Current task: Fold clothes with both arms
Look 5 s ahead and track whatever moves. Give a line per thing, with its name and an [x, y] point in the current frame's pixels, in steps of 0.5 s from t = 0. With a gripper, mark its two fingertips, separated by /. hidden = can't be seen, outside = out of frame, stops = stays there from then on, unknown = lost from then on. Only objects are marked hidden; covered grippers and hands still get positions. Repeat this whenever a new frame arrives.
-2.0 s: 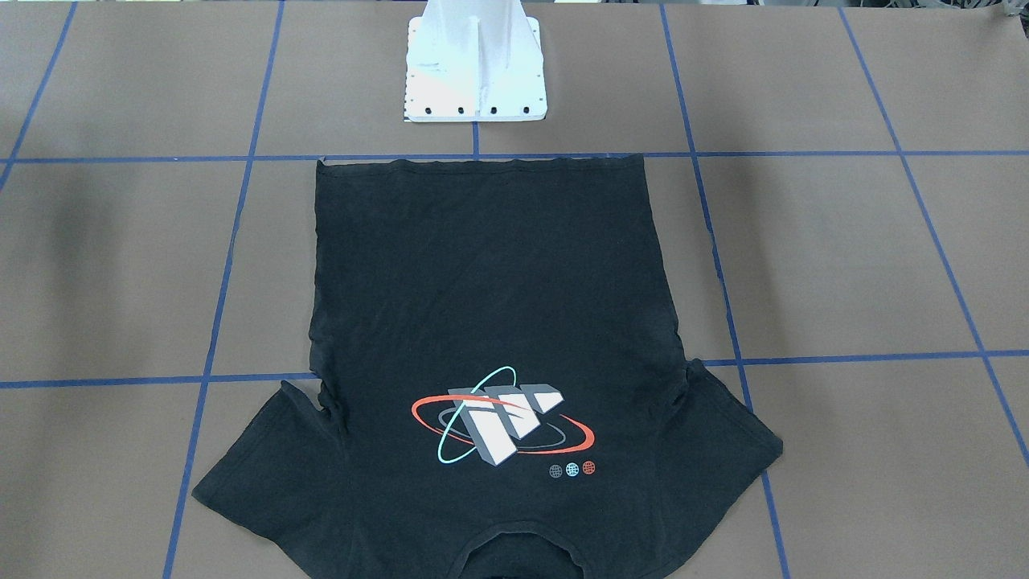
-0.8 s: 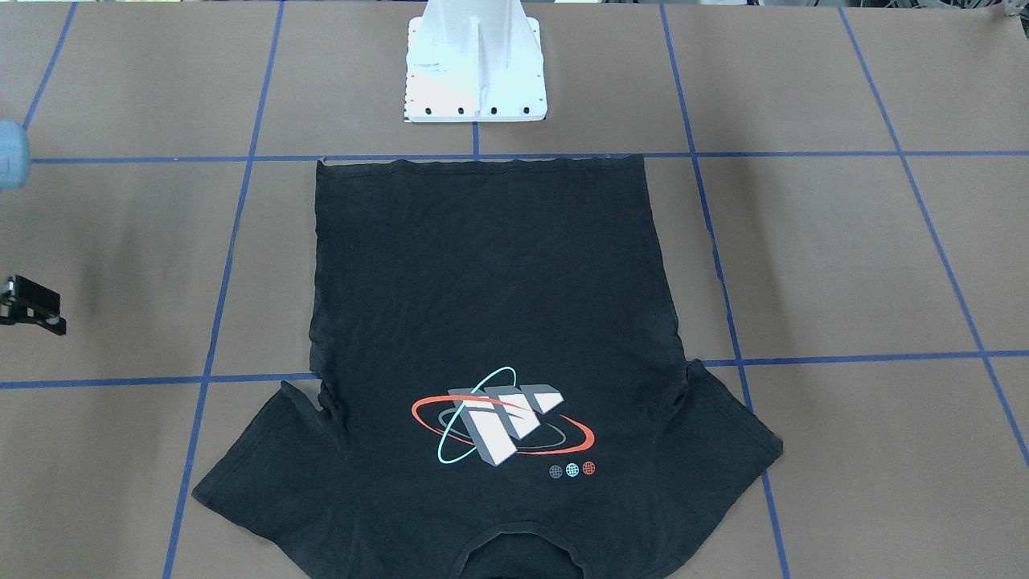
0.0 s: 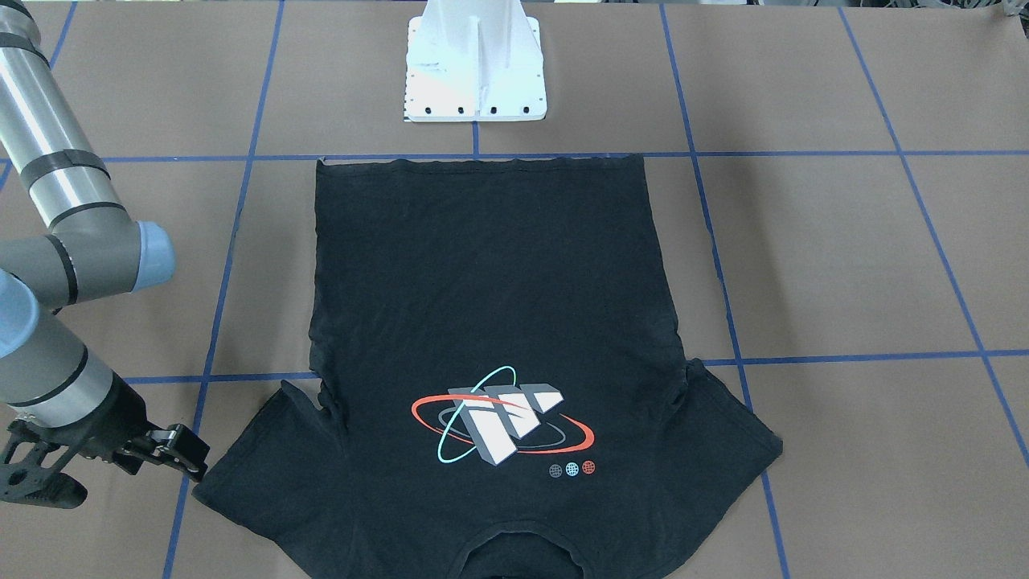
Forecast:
black printed T-shirt: [492, 391] [492, 391] [492, 391] [492, 391] [492, 391] [493, 391] [499, 388] [506, 384] stops
robot's left gripper: outside outside outside outside outside outside outside outside outside outside/[980, 256] [911, 378]/[848, 355]
robot's right gripper: [198, 473]/[137, 467] [211, 488]/[158, 480] [217, 494]/[170, 486] [215, 498]/[175, 491] [200, 497]/[196, 497] [213, 497]/[213, 497] [287, 475]/[287, 475] [380, 465]/[379, 465] [416, 459]/[416, 459] [443, 443]/[411, 439] [416, 346]/[358, 344]

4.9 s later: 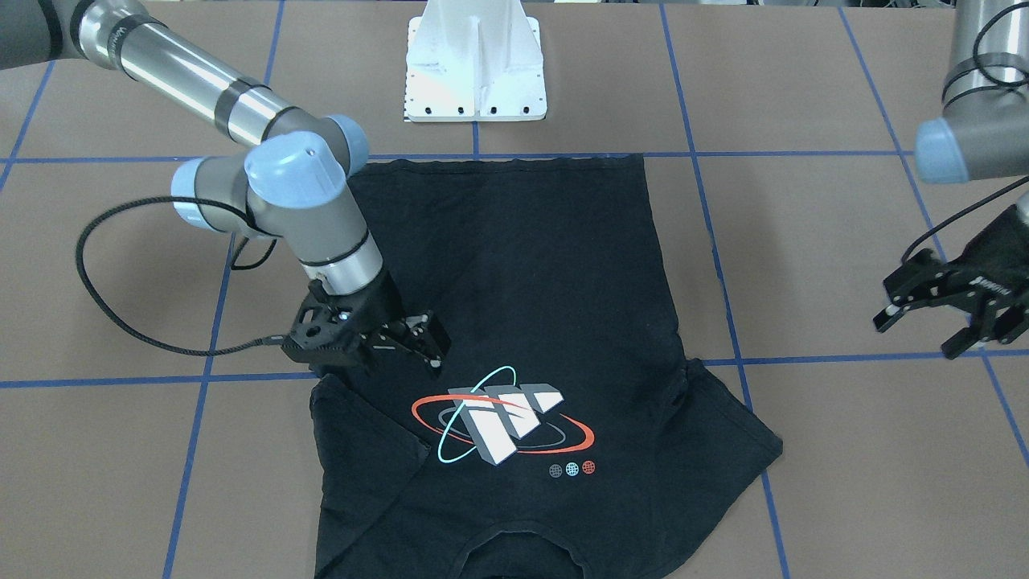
robot's left gripper: [921, 368]/[857, 344] [860, 431]/[807, 409] [810, 439]/[772, 426] [790, 446]/[759, 436] [783, 444]/[760, 436] [789, 447]/[767, 441] [789, 454]/[771, 449] [776, 452]/[776, 452] [742, 438]/[742, 438] [660, 432]/[660, 432] [622, 454]/[622, 453]
robot's right gripper: [424, 357]/[366, 355] [374, 300]/[319, 300] [372, 292]/[317, 293] [374, 293]/[319, 295] [374, 294]/[319, 296] [373, 297]/[318, 298] [372, 298]/[317, 298] [370, 300]/[316, 300] stops

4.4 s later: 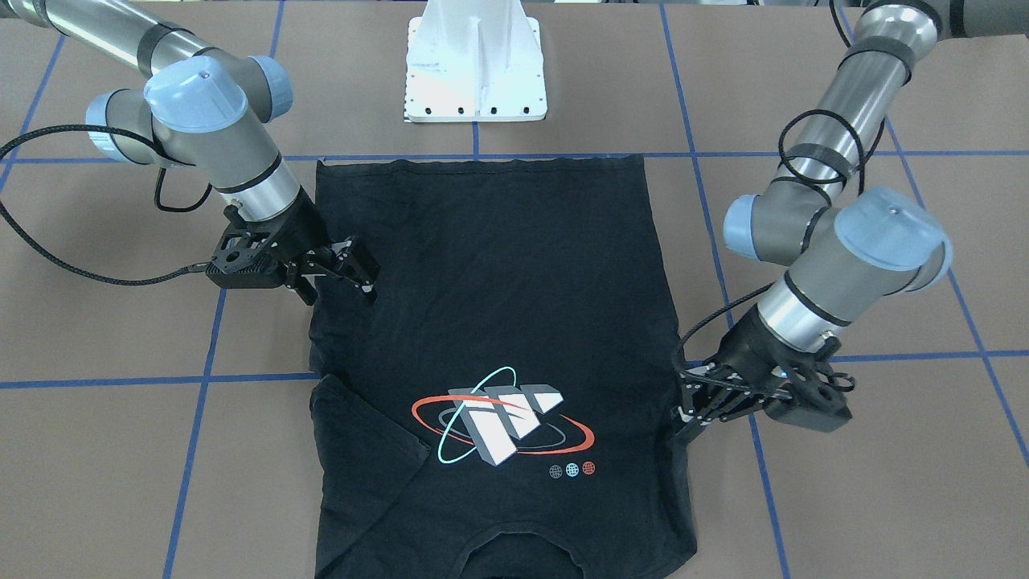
robot's left gripper: [682, 430]/[682, 430] [630, 446]/[629, 446] [610, 460]/[605, 460] [604, 457]/[578, 457] [611, 408]/[577, 403] [642, 336]/[608, 325] [652, 298]/[618, 288] stops
robot's right gripper: [371, 302]/[316, 302] [369, 305]/[314, 305] [367, 309]/[313, 308] [369, 308]/[315, 306] [368, 284]/[321, 277] [332, 218]/[293, 205] [334, 183]/[299, 170] [336, 177]/[305, 165] [334, 174]/[315, 166] [326, 170]/[325, 170] [321, 163]/[320, 163]

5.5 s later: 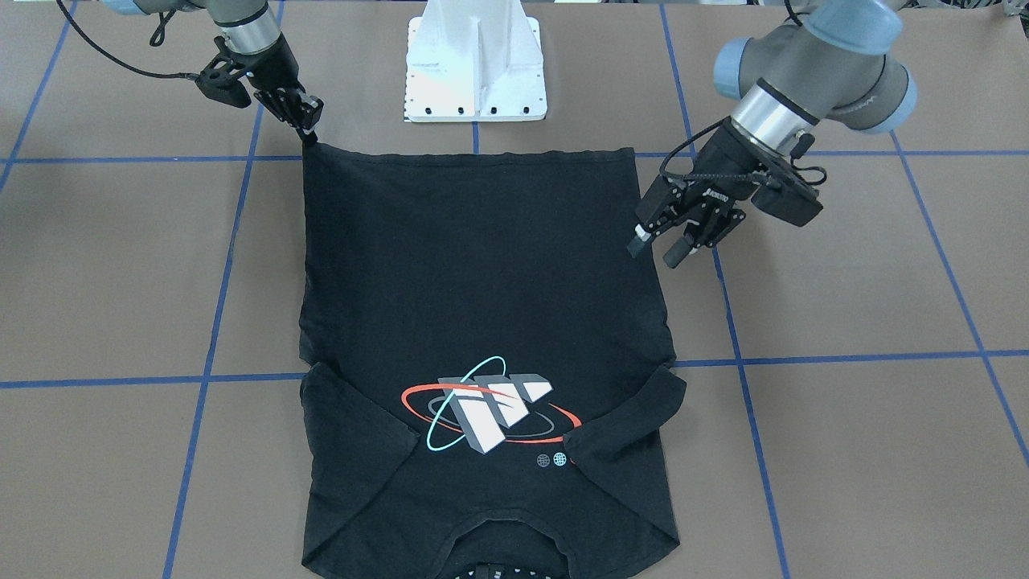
black printed T-shirt: [484, 367] [481, 364] [479, 360] [476, 357] [476, 357] stops
robot's left gripper: [667, 254]/[635, 244] [662, 183]/[635, 180] [656, 169]/[630, 174] [644, 157]/[622, 162] [640, 152]/[620, 156] [637, 151]/[620, 154] [635, 151]/[620, 154] [632, 152]/[623, 154] [627, 141]/[627, 141] [623, 100]/[623, 100] [622, 61]/[622, 61]
robot's right gripper: [313, 141]/[312, 141] [321, 123]/[320, 123] [321, 122]/[320, 121] [320, 122]/[319, 121] [319, 122]/[318, 122] [319, 122]/[318, 122] [319, 122]/[318, 122] [318, 123]/[317, 123] [315, 124]/[314, 124] [301, 113]/[300, 113] [297, 103]/[296, 103]

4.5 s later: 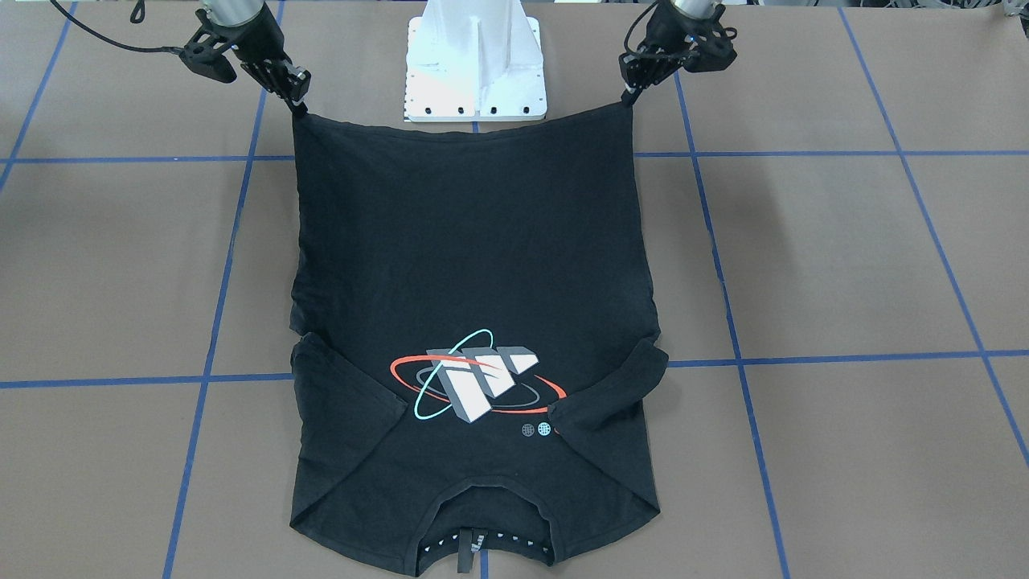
black printed T-shirt: [473, 343] [475, 349] [477, 356] [479, 363] [479, 381] [479, 400] [482, 405] [485, 409] stops
robot's left gripper: [623, 98]/[623, 98] [622, 60]/[622, 60] [640, 80]/[640, 80] [673, 177]/[672, 177] [700, 253]/[700, 253] [710, 304]/[710, 304] [718, 366]/[717, 366] [731, 406]/[730, 406] [727, 436]/[727, 436] [735, 443]/[721, 445] [736, 440]/[711, 444]
robot's right gripper: [301, 113]/[300, 113] [297, 104]/[296, 103] [281, 149]/[280, 149] [250, 227]/[249, 226] [201, 308]/[200, 307] [209, 360]/[208, 358] [235, 417]/[234, 416] [259, 450]/[258, 449] [276, 462]/[272, 459] [294, 470]/[263, 451] [313, 390]/[272, 367]

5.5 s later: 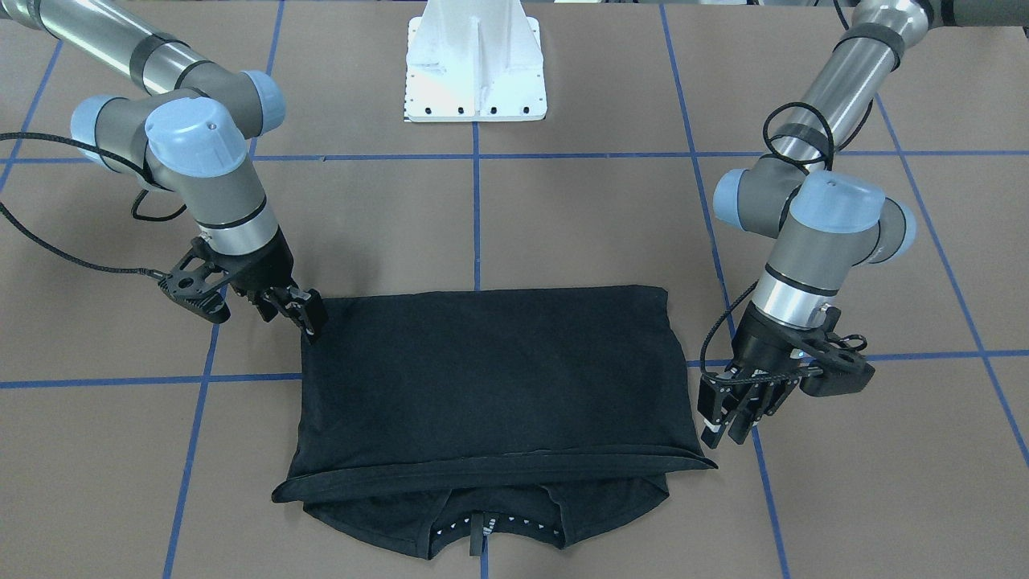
black printed T-shirt: [489, 413] [489, 413] [486, 406] [482, 398] [479, 389] [469, 345] [460, 301] [455, 280] stops
robot's left gripper: [735, 439]/[710, 442] [735, 436]/[710, 439] [734, 435]/[709, 438] [733, 435]/[708, 438] [723, 427]/[697, 428] [693, 398]/[669, 398] [686, 356]/[664, 356] [677, 326]/[654, 331] [669, 312]/[647, 321] [660, 302]/[639, 312] [661, 298]/[640, 308]
robot's right gripper: [320, 323]/[281, 303] [328, 315]/[293, 297] [324, 313]/[305, 304] [313, 293]/[312, 293] [347, 194]/[347, 194] [388, 86]/[386, 85] [402, 84]/[370, 70] [398, 135]/[359, 116] [394, 186]/[356, 164] [387, 205]/[350, 182] [385, 209]/[349, 185]

